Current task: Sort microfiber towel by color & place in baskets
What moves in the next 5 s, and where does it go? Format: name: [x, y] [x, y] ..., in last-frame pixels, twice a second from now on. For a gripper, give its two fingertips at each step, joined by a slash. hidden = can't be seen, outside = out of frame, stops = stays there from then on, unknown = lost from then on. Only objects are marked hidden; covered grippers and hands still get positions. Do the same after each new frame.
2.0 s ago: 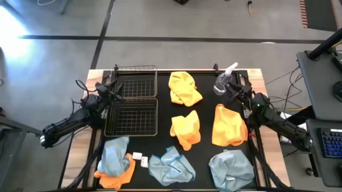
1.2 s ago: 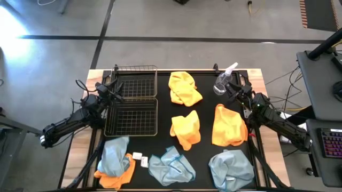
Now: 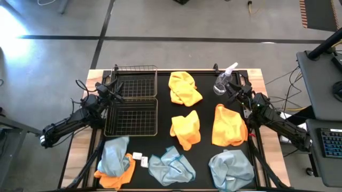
left gripper: [117, 79]/[123, 83] [117, 79]/[123, 83] [117, 79]/[123, 83] [117, 79]/[123, 83] [117, 79]/[123, 83] [117, 79]/[123, 83] [119, 80]/[124, 84] [121, 81]/[126, 85] [123, 82]/[127, 86] [123, 80]/[127, 85] [124, 79]/[128, 83]
right gripper: [225, 85]/[229, 82] [225, 85]/[229, 82] [225, 85]/[229, 82] [225, 85]/[229, 82] [226, 85]/[229, 82] [228, 83]/[231, 79] [228, 83]/[231, 80] [228, 84]/[231, 80] [228, 84]/[231, 80] [222, 83]/[225, 78] [217, 82]/[220, 77]

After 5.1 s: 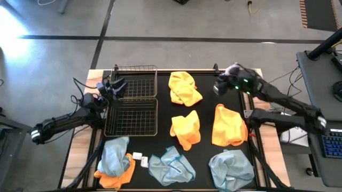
left gripper: [124, 78]/[128, 83] [125, 79]/[129, 83] [126, 79]/[129, 83] [127, 79]/[130, 83] [127, 79]/[131, 83] [128, 80]/[131, 84] [129, 80]/[132, 84] [130, 81]/[133, 86] stops
right gripper: [215, 82]/[219, 76] [209, 81]/[213, 76] [202, 81]/[208, 76] [195, 84]/[203, 80] [190, 87]/[199, 82] [186, 89]/[196, 84] [182, 90]/[192, 86] [181, 89]/[192, 86] [181, 89]/[191, 87] [183, 89]/[190, 87] [185, 89]/[189, 88]

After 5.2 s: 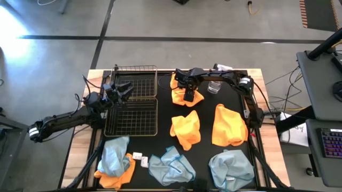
orange microfiber towel: [185, 91] [185, 90] [184, 89] [184, 81] [180, 74] [176, 71] [172, 71] [163, 70] [156, 72] [151, 77] [146, 81]
right gripper: [185, 90]/[188, 89] [185, 88]/[188, 87] [184, 86]/[186, 85] [182, 73]/[184, 71] [180, 63]/[181, 61] [178, 59]/[180, 57] [174, 58]/[176, 56] [164, 57]/[165, 55] [155, 60]/[156, 58] [149, 64]/[150, 62] [143, 69]/[144, 67]

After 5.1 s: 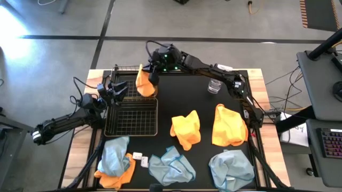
orange microfiber towel: [145, 82] [143, 85] [142, 87] stops
right gripper: [142, 70]/[143, 68] [152, 77]/[154, 74] [161, 85]/[165, 80] [170, 93]/[175, 86] [191, 93]/[196, 87] [205, 103]/[209, 96] [216, 111]/[219, 104] [220, 117]/[224, 110] [222, 120]/[226, 113] [222, 122]/[226, 115] [223, 122]/[226, 116]

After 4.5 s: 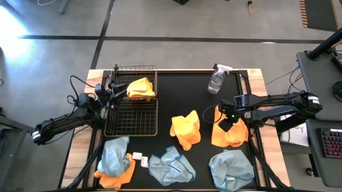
orange microfiber towel: [229, 128] [229, 128] [229, 129] [230, 129] [229, 129] [225, 128] [213, 120] [198, 103] [187, 95] [171, 92] [155, 91]
right gripper: [222, 122]/[226, 115] [223, 122]/[226, 116] [225, 122]/[227, 118] [226, 122]/[228, 120] [225, 122]/[227, 120] [221, 119]/[223, 117] [213, 112]/[215, 109] [203, 100]/[205, 97] [194, 92]/[195, 90] [177, 90]/[178, 88] [160, 88]/[161, 86]

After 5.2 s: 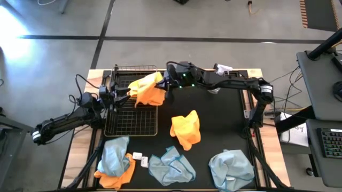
orange microfiber towel: [150, 90] [148, 82] [148, 72] [143, 75] [138, 77] [139, 81] [142, 84] stops
right gripper: [154, 87]/[156, 85] [152, 79]/[153, 77] [153, 71]/[154, 68] [147, 70]/[149, 68] [142, 71]/[144, 69] [140, 74]/[143, 67] [146, 82]/[150, 74] [157, 97]/[161, 89] [166, 114]/[171, 105] [173, 127]/[178, 118] [178, 133]/[183, 125]

